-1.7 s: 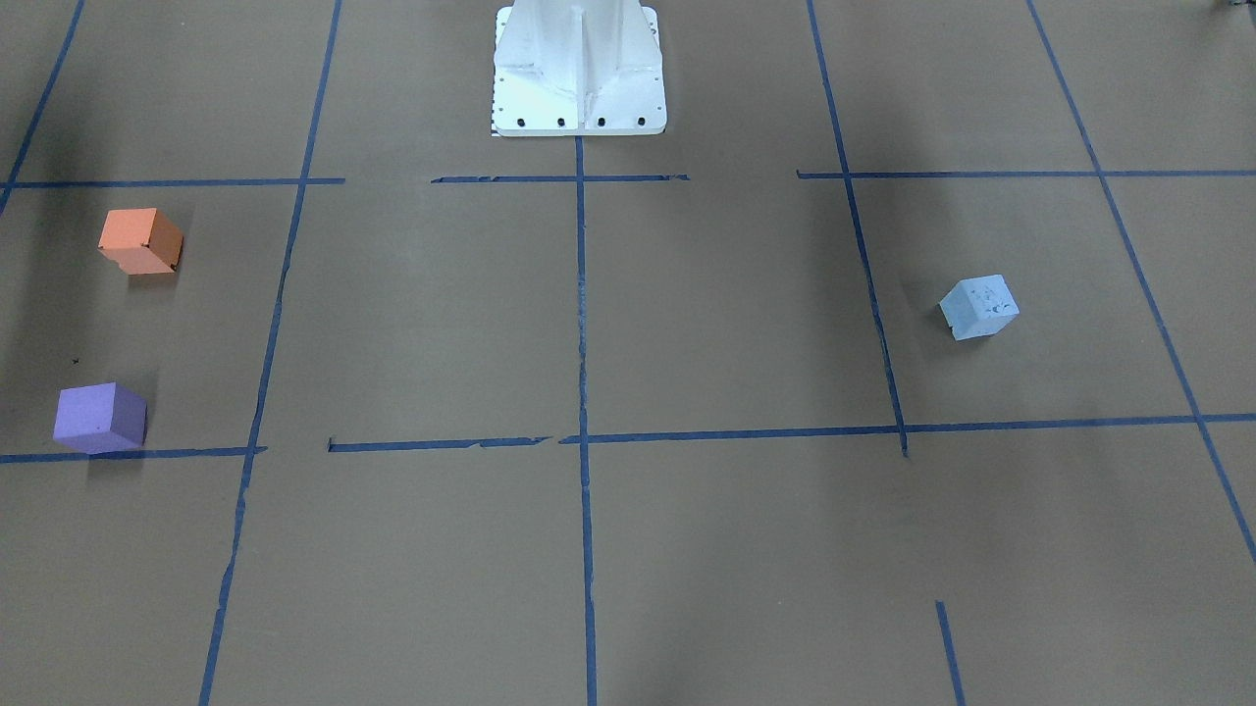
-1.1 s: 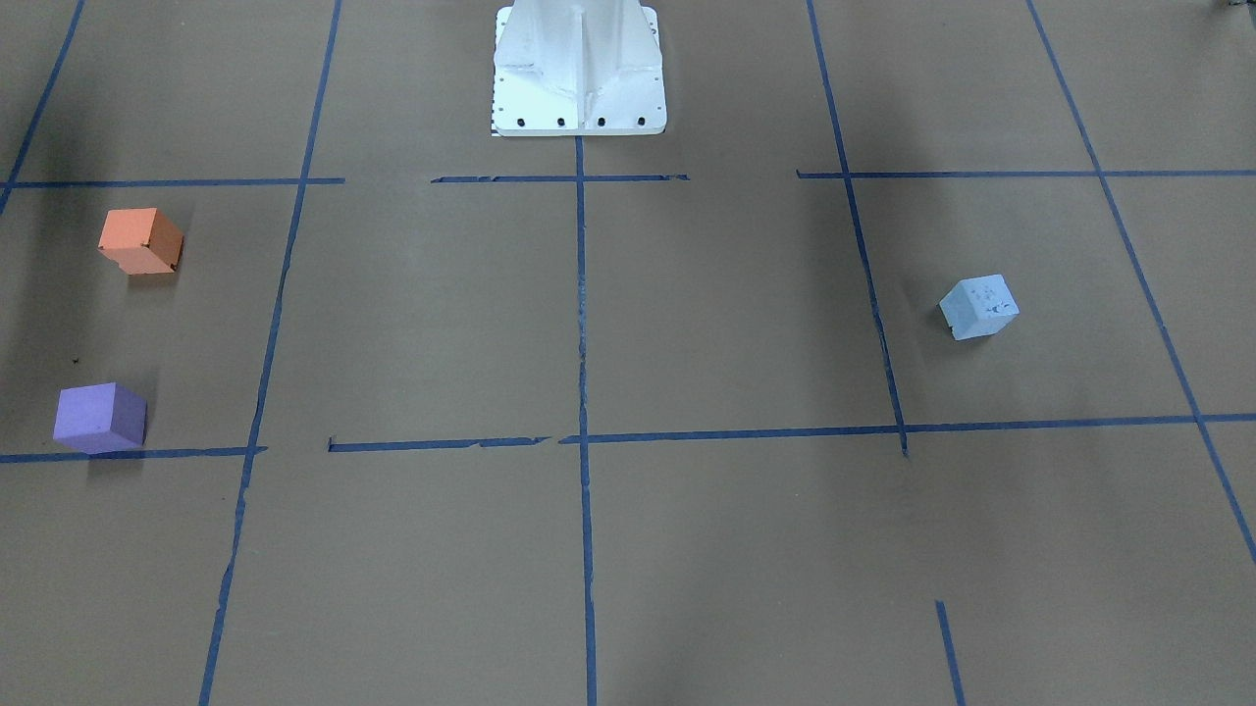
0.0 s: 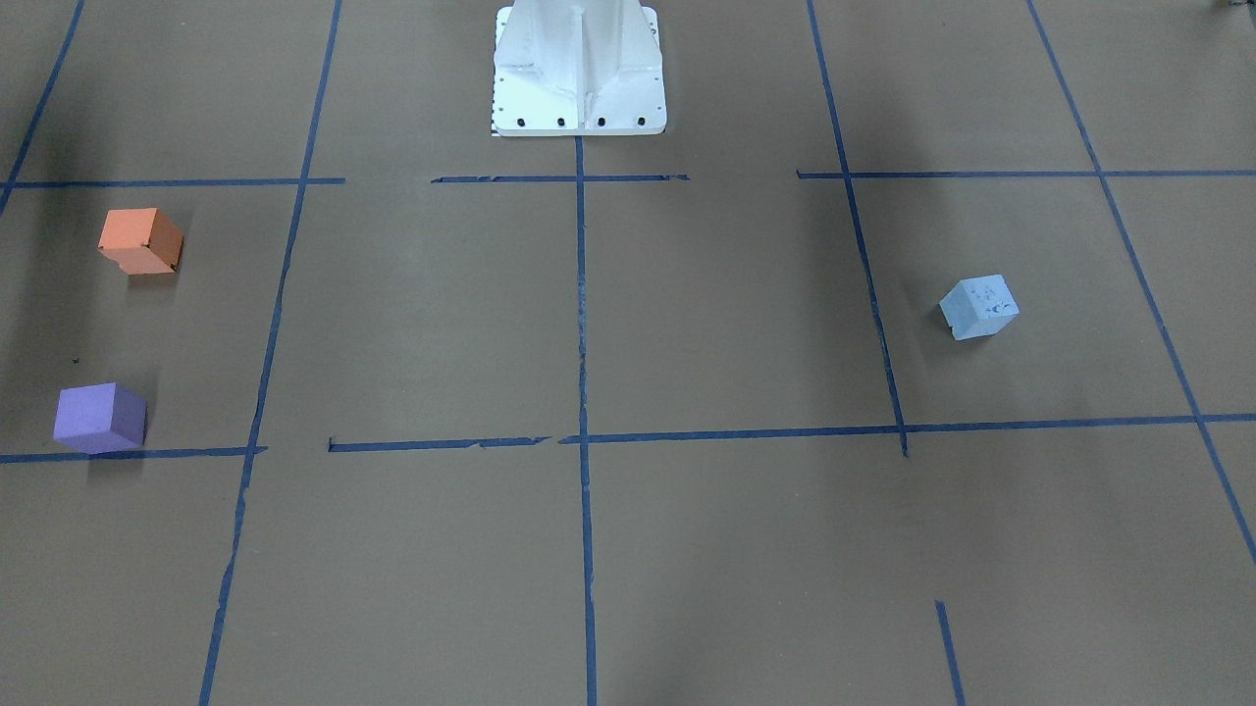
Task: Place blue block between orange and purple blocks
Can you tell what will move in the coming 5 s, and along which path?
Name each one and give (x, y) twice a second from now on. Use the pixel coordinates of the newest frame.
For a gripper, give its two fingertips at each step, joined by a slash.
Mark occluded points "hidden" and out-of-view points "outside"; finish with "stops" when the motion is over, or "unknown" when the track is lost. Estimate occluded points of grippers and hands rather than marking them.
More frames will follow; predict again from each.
light blue block: (979, 308) (979, 308) (979, 308) (979, 308) (979, 308) (979, 308) (861, 309) (723, 310) (585, 312) (583, 317) (582, 323)
robot's left gripper: outside outside/(1196, 209) (1103, 257)/(1042, 260) (1045, 276)/(983, 285) (1028, 295)/(968, 304) (1003, 309)/(944, 316) (919, 330)/(881, 332) (701, 313)/(657, 310) (607, 320)/(564, 317) (601, 329)/(558, 327) (612, 333)/(552, 330)

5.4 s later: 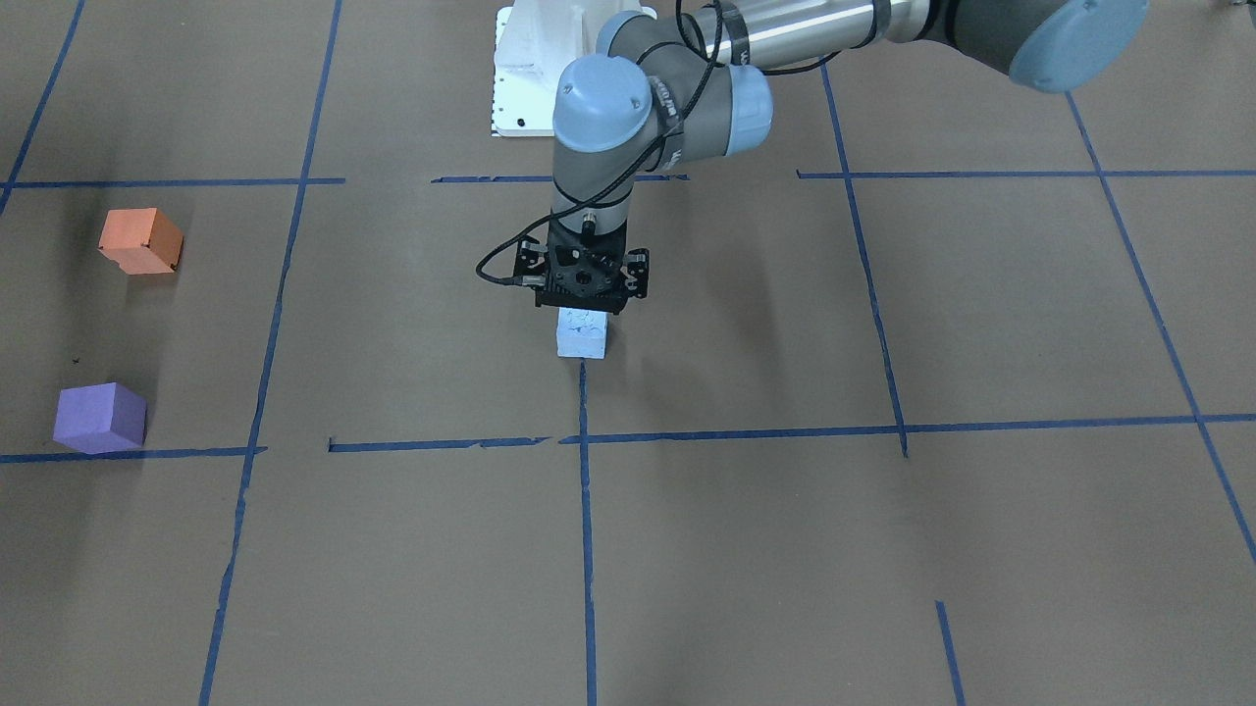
light blue block: (581, 328) (581, 328) (581, 328) (581, 328) (581, 328) (581, 328) (558, 328) (517, 330) (477, 331) (319, 324) (161, 316)
robot's left gripper: (612, 312)/(542, 305) (720, 257)/(647, 246) (847, 226)/(772, 216) (911, 207)/(835, 199) (912, 205)/(836, 197) (909, 204)/(834, 196) (910, 203)/(834, 195) (911, 199)/(835, 190) stops
robot's right gripper: outside (157, 281)/(86, 296) (384, 275)/(316, 281) (549, 285)/(479, 282) (606, 307)/(537, 301) (622, 318)/(553, 315) (615, 329)/(547, 328) (600, 339)/(549, 338) (502, 341)/(457, 341) (284, 345)/(235, 345) (119, 324)/(70, 326)

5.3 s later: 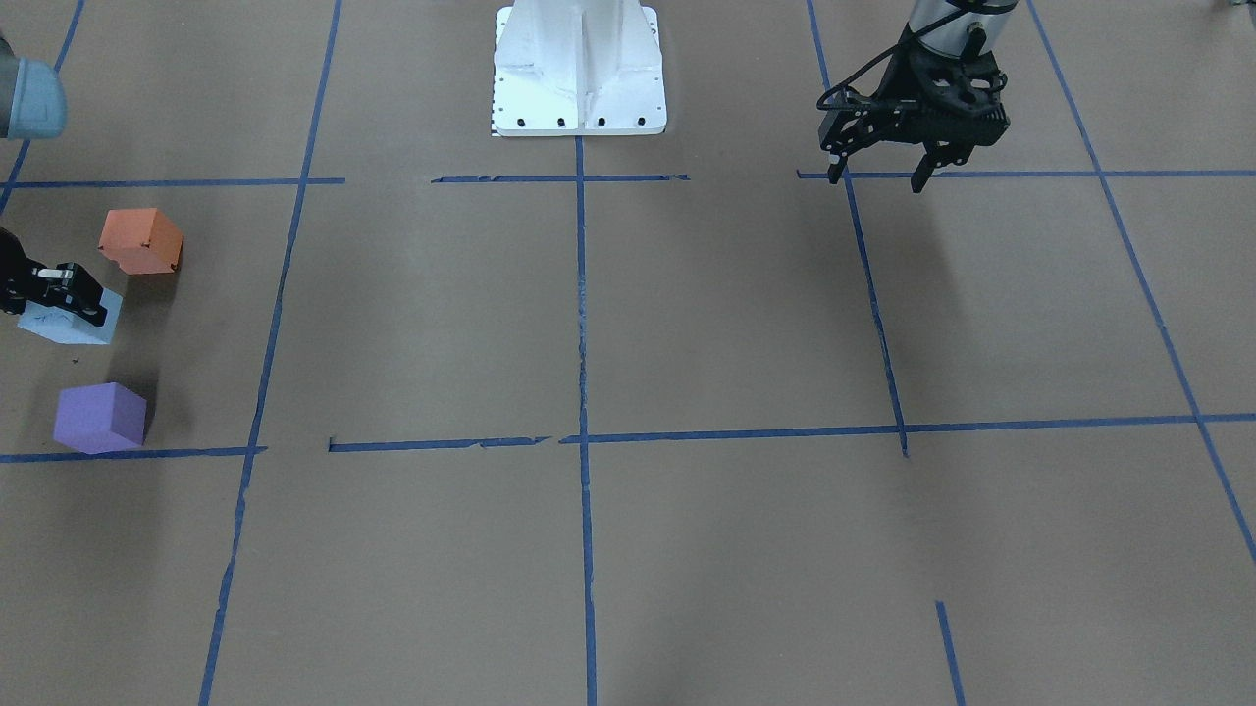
light blue block: (71, 312) (91, 314) (109, 318) (119, 322) stops
robot's left gripper: (911, 190)/(835, 181) (911, 190)/(835, 181) (911, 190)/(835, 181) (911, 190)/(835, 181) (912, 189)/(835, 181) (922, 193)/(846, 186) (990, 203)/(911, 193) (1152, 243)/(1066, 226) outside/(1217, 246) outside/(1254, 241) outside
robot's right gripper: (99, 321)/(51, 321) (113, 322)/(67, 323) (138, 328)/(91, 329) (148, 332)/(102, 333) (151, 332)/(101, 334) (143, 320)/(67, 323) (15, 299)/outside outside outside outside outside

